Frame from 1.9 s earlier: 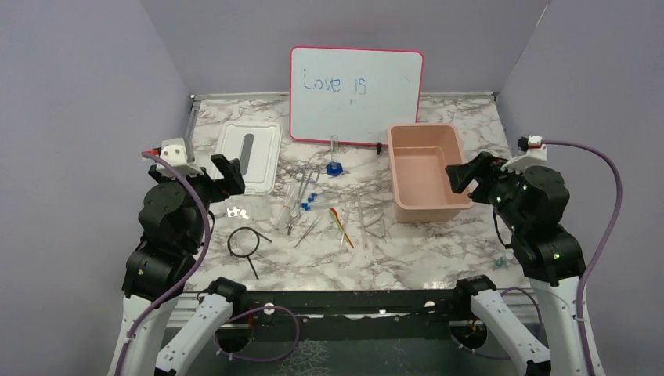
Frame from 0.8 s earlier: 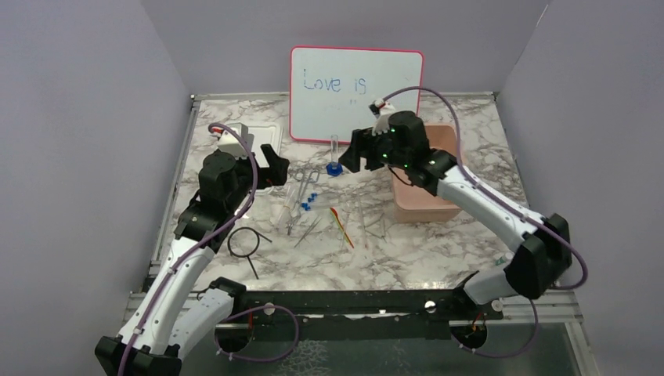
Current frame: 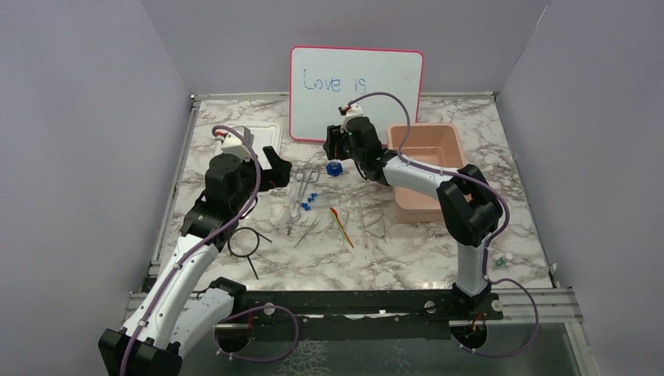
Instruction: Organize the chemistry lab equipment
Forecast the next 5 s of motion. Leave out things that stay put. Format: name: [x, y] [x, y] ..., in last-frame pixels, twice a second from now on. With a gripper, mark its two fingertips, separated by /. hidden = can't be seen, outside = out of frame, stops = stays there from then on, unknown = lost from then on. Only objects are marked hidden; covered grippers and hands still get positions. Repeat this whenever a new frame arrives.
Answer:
graduated cylinder with blue base: [334, 157] [332, 155] [333, 163] [333, 179] [335, 188] [349, 182] [381, 169] [412, 161] [405, 191] hidden [393, 191]
robot's left gripper: [261, 166]/[290, 163] [265, 171]/[293, 167] [288, 161]/[311, 164] [331, 173]/[340, 183] [340, 184]/[342, 187] [342, 177]/[344, 178] [316, 158]/[335, 167] [303, 167]/[326, 176] [303, 169]/[326, 178] [301, 168]/[325, 178] [295, 163]/[320, 171]
robot's right gripper: [324, 146]/[339, 143] [328, 142]/[334, 140] [328, 129]/[333, 126] [330, 158]/[334, 154] [331, 168]/[335, 163] [332, 165]/[336, 163] [355, 136]/[359, 135] [410, 138]/[415, 139] [399, 184]/[404, 184] [390, 185]/[398, 187] [396, 167]/[409, 169]

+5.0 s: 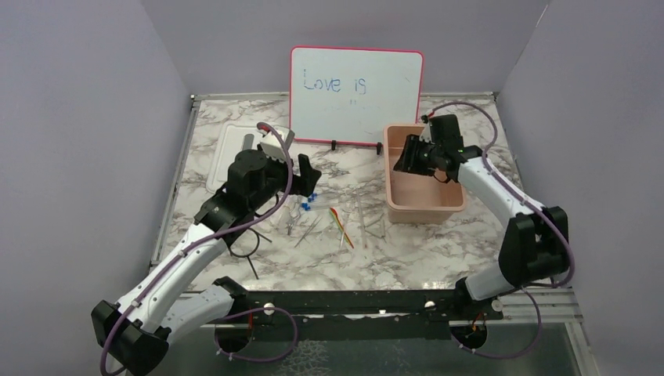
black ring tripod stand: [246, 247] [246, 247] [246, 247] [246, 247] [241, 248] [252, 243] [320, 154] [409, 125] [417, 158] stops
robot's left gripper: [295, 163]/[320, 172] [251, 129]/[284, 133] [193, 110]/[233, 106] [181, 108]/[222, 102] [186, 111]/[227, 106] [183, 110]/[225, 105] [193, 110]/[234, 107] [263, 135]/[295, 140] [284, 148]/[312, 154] [294, 149]/[321, 155] [295, 151]/[322, 157]
robot's right gripper: [396, 167]/[409, 170] [359, 163]/[373, 162] [264, 223]/[279, 212] [247, 232]/[255, 224] [247, 234]/[249, 232] [259, 228]/[261, 226] [321, 144]/[324, 143] [426, 116]/[429, 116] [433, 149]/[436, 148] [432, 147]/[435, 146] [427, 149]/[432, 147]

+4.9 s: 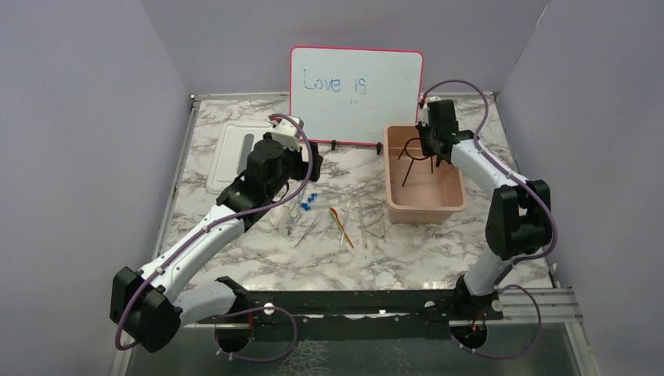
clear plastic pipette: [343, 231] [343, 231] [343, 231] [343, 231] [345, 231] [346, 231] [347, 230] [350, 212] [390, 150] [406, 170] [398, 190]
robot's left gripper: [295, 150]/[322, 157] [295, 151]/[322, 157] [290, 157]/[320, 163] [270, 155]/[300, 156] stops
robot's right gripper: [428, 148]/[432, 147] [426, 141]/[439, 139] [408, 136]/[421, 136] [347, 173]/[359, 170] [344, 210]/[356, 207] [344, 219]/[353, 218] [345, 219]/[346, 219] [343, 202]/[344, 202] [394, 145]/[396, 145] [405, 161]/[406, 161] [394, 179]/[395, 179]

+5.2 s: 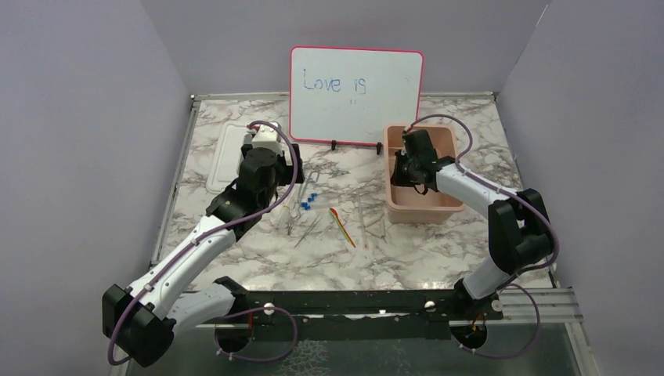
thin test tube brush: [363, 228] [363, 228] [363, 228] [363, 228] [363, 228] [362, 228] [357, 213] [383, 175] [407, 193] [399, 195] hidden
robot's right gripper: [393, 181]/[395, 181] [391, 182]/[396, 183] [397, 168]/[405, 169] [355, 173]/[364, 172] [354, 205]/[363, 204] [354, 211]/[358, 210] [352, 202]/[353, 202] [373, 158]/[374, 158] [407, 171]/[408, 171] [392, 178]/[393, 178] [392, 167]/[394, 167]

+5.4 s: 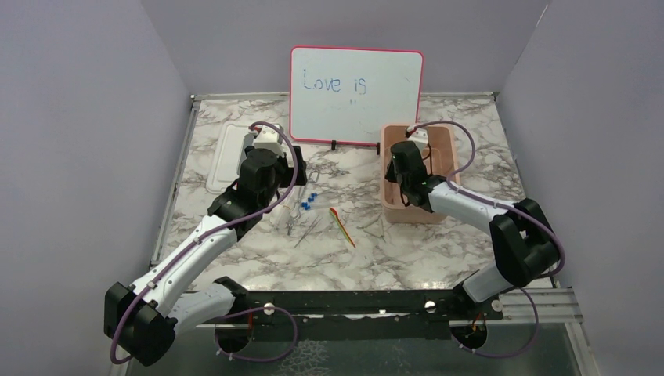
wire clay triangle: [377, 227] [377, 227] [377, 227] [377, 227] [376, 229] [375, 232] [373, 235] [378, 193] [383, 152] hidden hidden
robot's right gripper: [390, 165]/[393, 166] [393, 163]/[399, 165] [370, 166]/[376, 165] [352, 206]/[363, 202] [363, 226]/[375, 219] [366, 234]/[374, 228] [365, 234]/[367, 233] [342, 198]/[344, 197] [377, 152]/[379, 151] [431, 162]/[433, 162] [436, 191]/[437, 191]

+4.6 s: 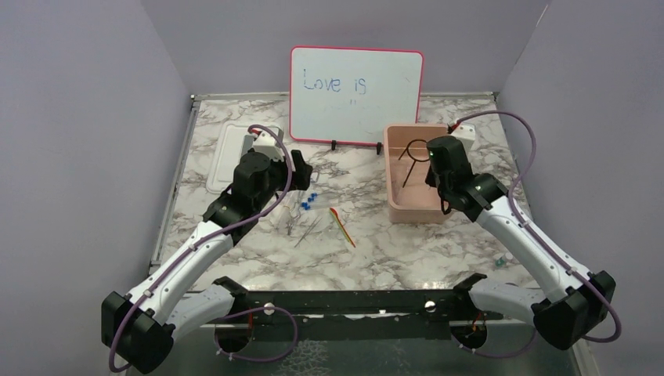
robot's left gripper: [285, 164]/[311, 166] [286, 166]/[312, 169] [286, 169]/[312, 171] [286, 170]/[312, 173] [282, 179]/[308, 180] [254, 172]/[279, 168] [239, 165]/[265, 161] [239, 167]/[266, 163] [240, 167]/[267, 164] [256, 173]/[282, 169] [279, 195]/[304, 188]
robot's right gripper: [436, 169]/[438, 170] [436, 192]/[437, 193] [427, 193]/[434, 195] [420, 164]/[432, 167] [370, 160]/[382, 159] [309, 210]/[319, 209] [294, 213]/[302, 215] [295, 213]/[299, 215] [296, 213]/[296, 214] [300, 204]/[301, 204] [307, 203]/[308, 203]

